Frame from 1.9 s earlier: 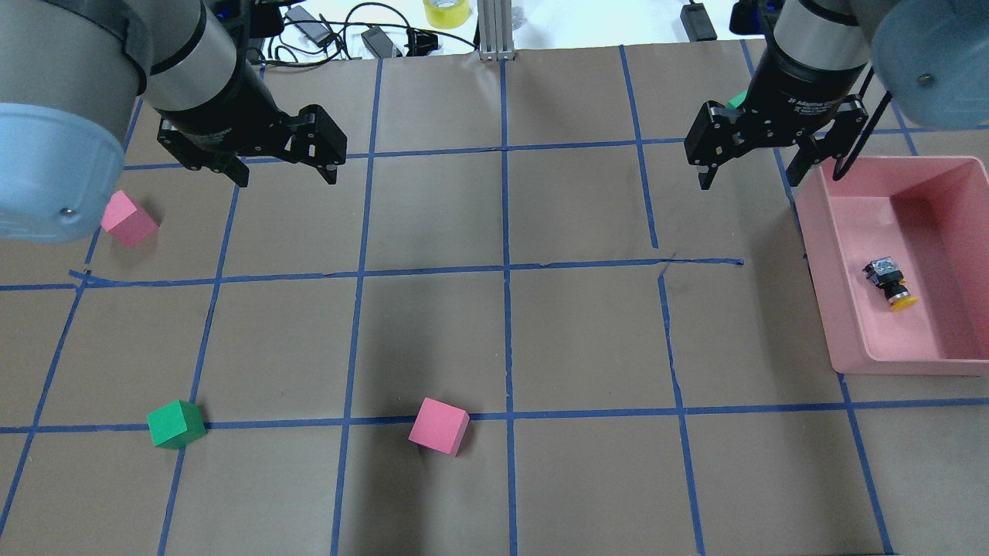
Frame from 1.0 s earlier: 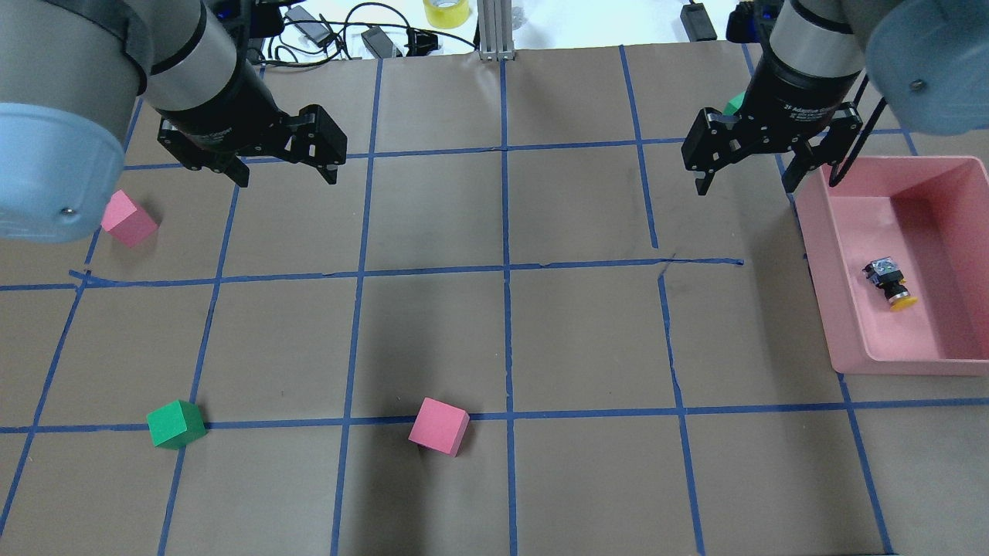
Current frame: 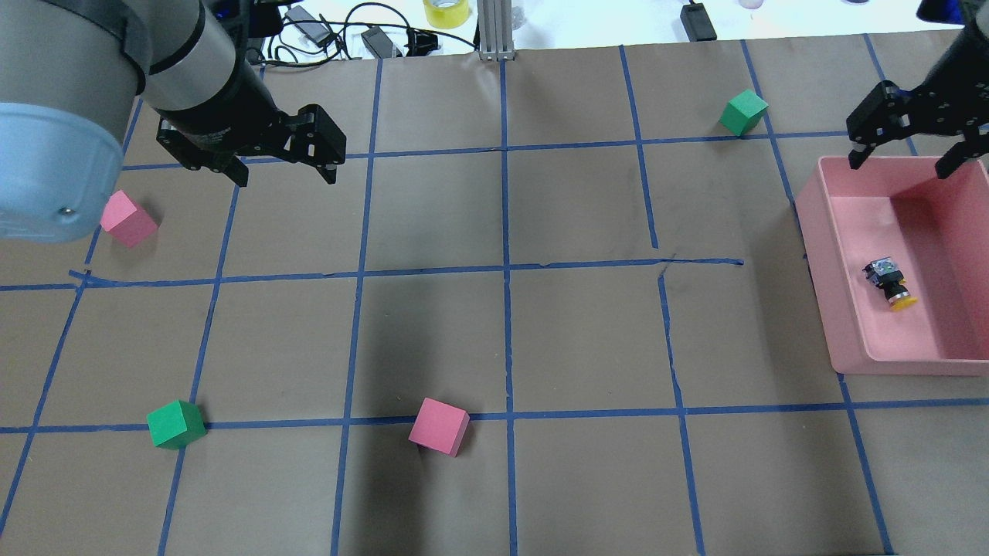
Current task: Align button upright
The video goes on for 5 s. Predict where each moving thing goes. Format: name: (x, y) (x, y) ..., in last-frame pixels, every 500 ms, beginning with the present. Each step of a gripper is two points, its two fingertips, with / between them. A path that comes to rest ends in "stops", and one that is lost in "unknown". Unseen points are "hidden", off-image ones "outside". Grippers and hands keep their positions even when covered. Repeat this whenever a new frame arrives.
yellow-capped black push button: (890, 284) (890, 284) (890, 284) (890, 284) (891, 282) (893, 279) (939, 231) (910, 192) (729, 168) (565, 175) (509, 201)
robot's right gripper: (853, 163)/(934, 172) (889, 185)/(960, 191) (864, 234)/(927, 242) (860, 257)/(920, 265) (854, 267)/(909, 274) (873, 264)/(899, 267) (918, 217)/(947, 219) (851, 164)/(881, 162) (673, 137)/(700, 134) (542, 166)/(567, 166) (490, 194)/(513, 193)

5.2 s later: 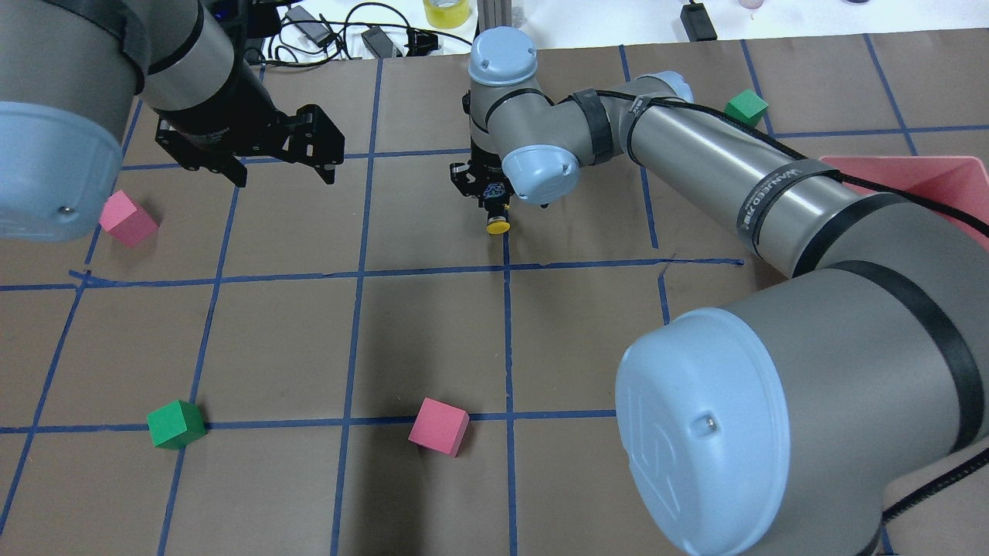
robot's left gripper: (247, 180)/(328, 175) (244, 177)/(323, 172) (264, 187)/(340, 181) (337, 196)/(404, 192) (381, 234)/(440, 228) (425, 240)/(476, 235) (459, 234)/(505, 227) (468, 234)/(510, 227) (474, 227)/(509, 222) (482, 220)/(504, 218) (483, 190)/(506, 186)
robot's right gripper: (484, 200)/(506, 199) (479, 208)/(503, 207) (469, 191)/(522, 188) (535, 173)/(593, 167) (633, 163)/(702, 162) (658, 178)/(734, 177) stops

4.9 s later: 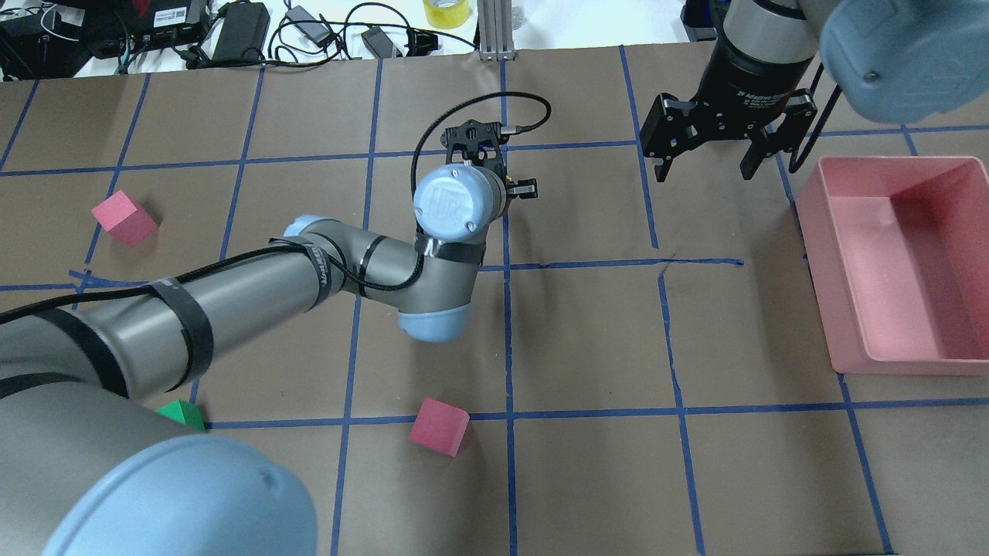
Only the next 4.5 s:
yellow-capped black push button: hidden (491, 221) (504, 231) (505, 235) (511, 249) stops
robot's left gripper: (485, 192)/(508, 189) (481, 222)/(504, 212) (500, 240)/(517, 220) (500, 239)/(512, 218) (505, 253)/(517, 233) (503, 258)/(517, 232) (476, 244)/(507, 196) (417, 223)/(468, 176) (309, 209)/(385, 195) (272, 178)/(353, 182)

